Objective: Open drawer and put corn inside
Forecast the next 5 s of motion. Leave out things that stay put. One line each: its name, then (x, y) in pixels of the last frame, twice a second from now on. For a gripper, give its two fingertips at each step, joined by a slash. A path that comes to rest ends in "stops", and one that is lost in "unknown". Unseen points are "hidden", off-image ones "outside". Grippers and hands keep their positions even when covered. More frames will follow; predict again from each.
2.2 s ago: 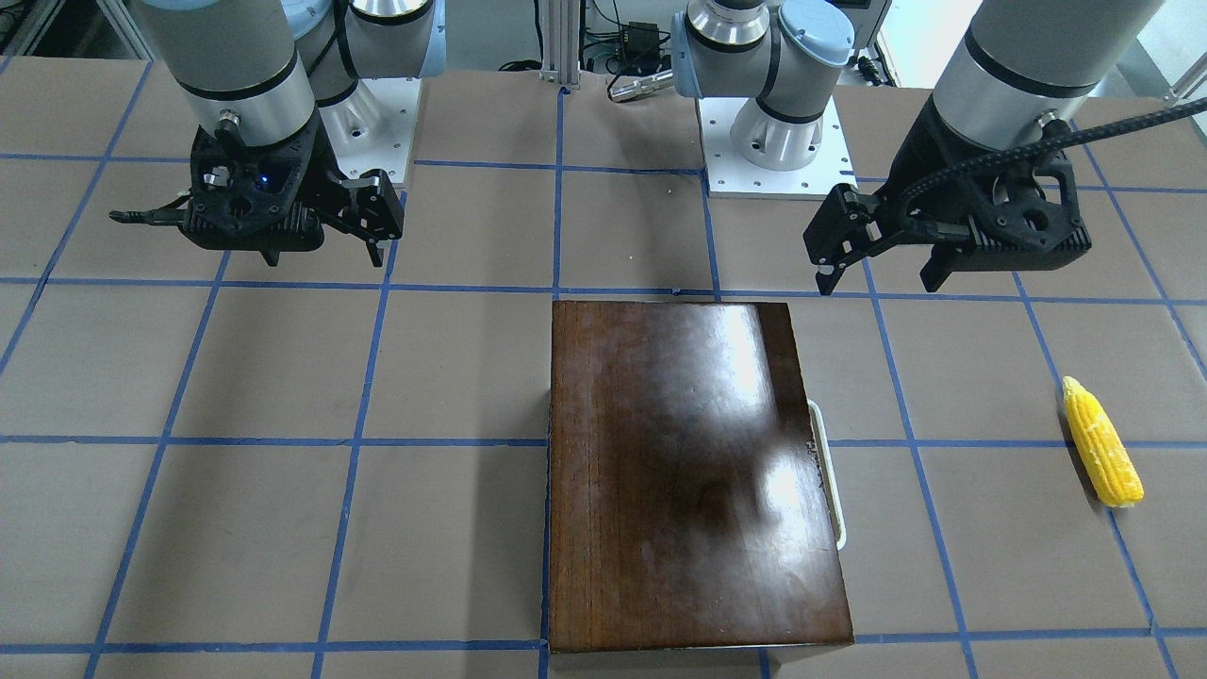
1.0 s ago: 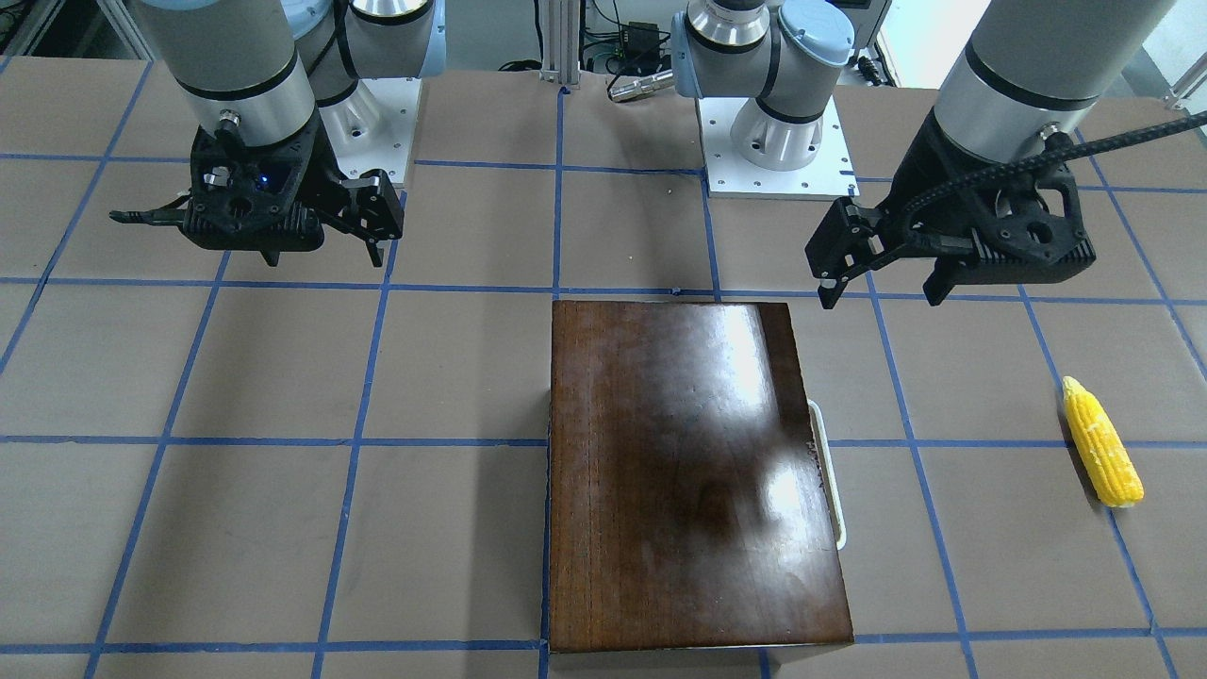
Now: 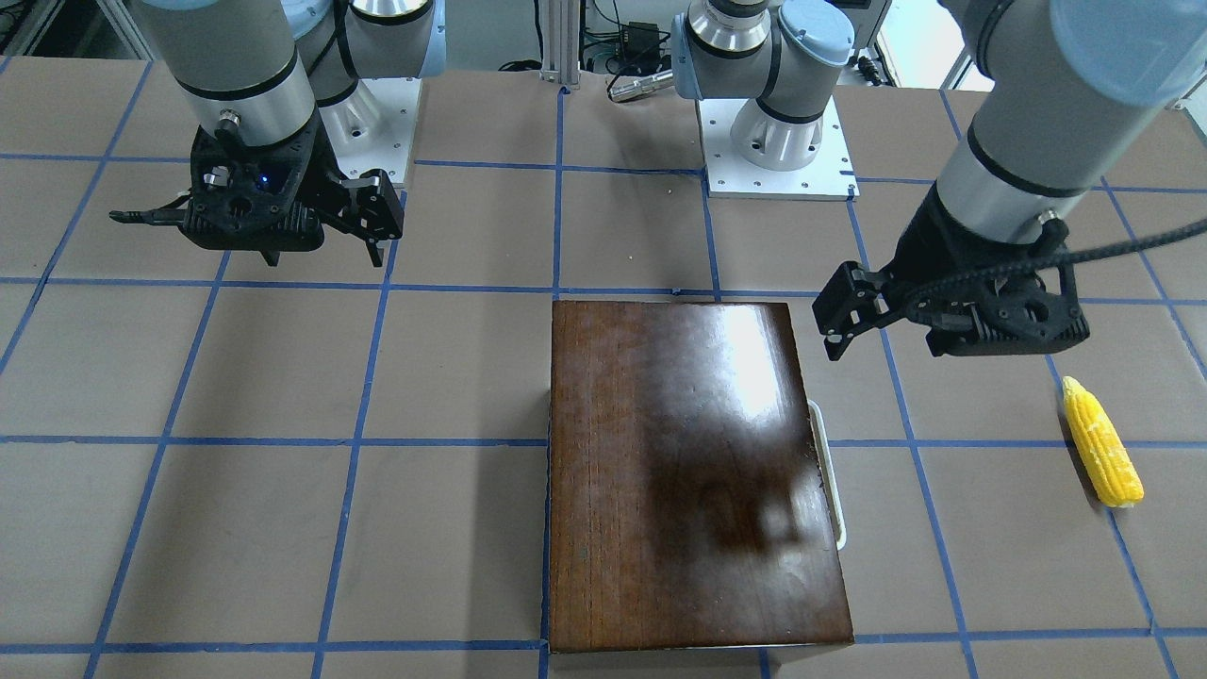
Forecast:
wooden drawer with white handle: (705, 473) (705, 473) (705, 473) (705, 473) (705, 473) (705, 473) (705, 473) (709, 473) (716, 474) (747, 475) (774, 475)
robot's left gripper: (927, 347)/(833, 351) (937, 391)/(850, 390) (938, 416)/(860, 406) (914, 455)/(842, 441) (902, 465)/(835, 454) (890, 466)/(826, 459) (881, 470)/(819, 463) (878, 477)/(816, 470) (888, 488)/(825, 481) (919, 486)/(859, 483) (952, 481)/(894, 480)

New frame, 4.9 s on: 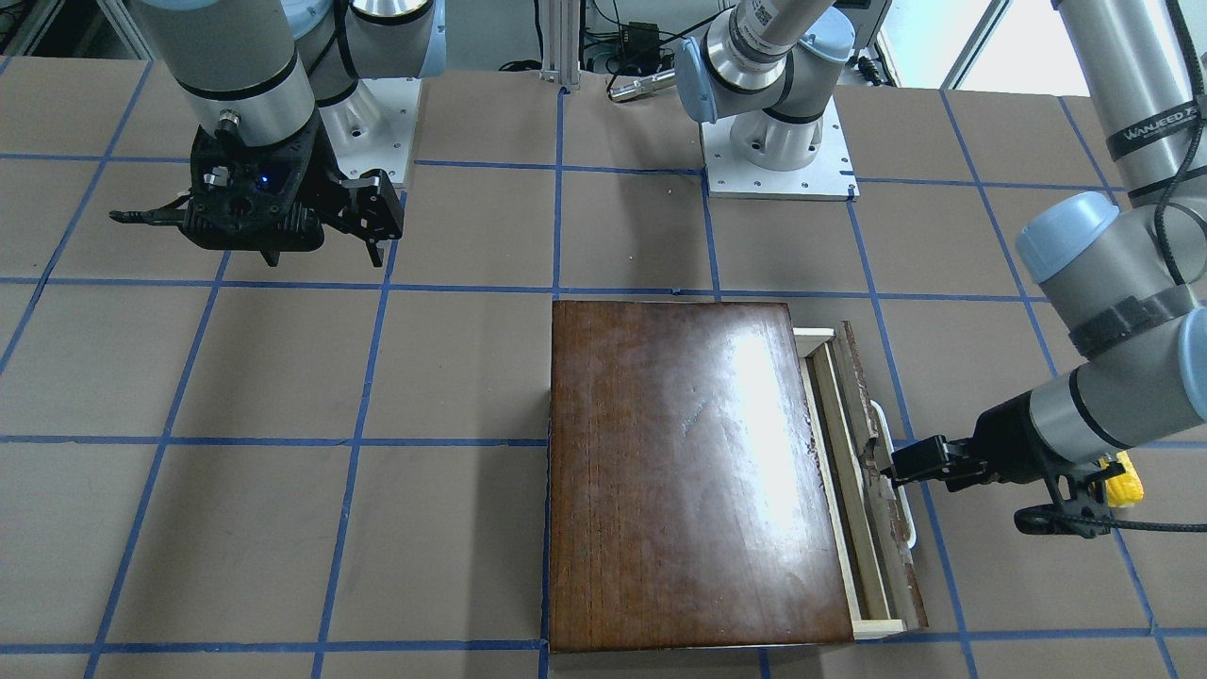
wooden drawer with white handle: (771, 475) (786, 475) (800, 475) (807, 475) (814, 475) stops
robot's left gripper: (945, 483)/(886, 481) (968, 478)/(910, 478) (971, 479)/(914, 479) (990, 476)/(935, 478) (1007, 465)/(951, 468) (1091, 428)/(1025, 430) (1174, 429)/(1102, 428) (1169, 448)/(1104, 447) (1145, 458)/(1084, 455) (1136, 457)/(1087, 454) (1123, 460)/(1098, 458)

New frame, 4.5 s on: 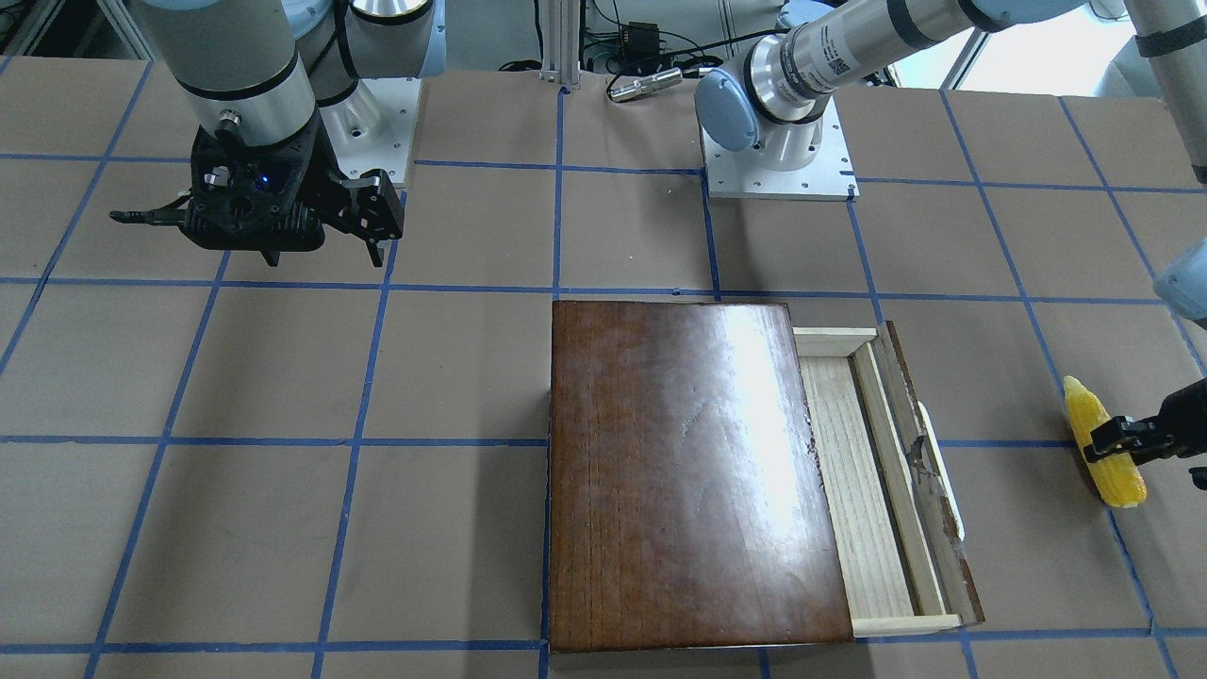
yellow corn cob: (1103, 441) (1112, 434) (1120, 426) (1127, 419) (1048, 413) (968, 407) (890, 402) (874, 423) (858, 444) (851, 457) (851, 464)
robot's left gripper: (1137, 457)/(1087, 454) (1123, 460)/(1098, 458) (1131, 460)/(1105, 458) (1138, 437)/(1120, 434) (1088, 410)/(1067, 406) (968, 410)/(946, 408) (901, 416)/(880, 416) (891, 427)/(870, 427) (908, 428)/(856, 429) (936, 415)/(850, 416) (928, 348)/(832, 344)

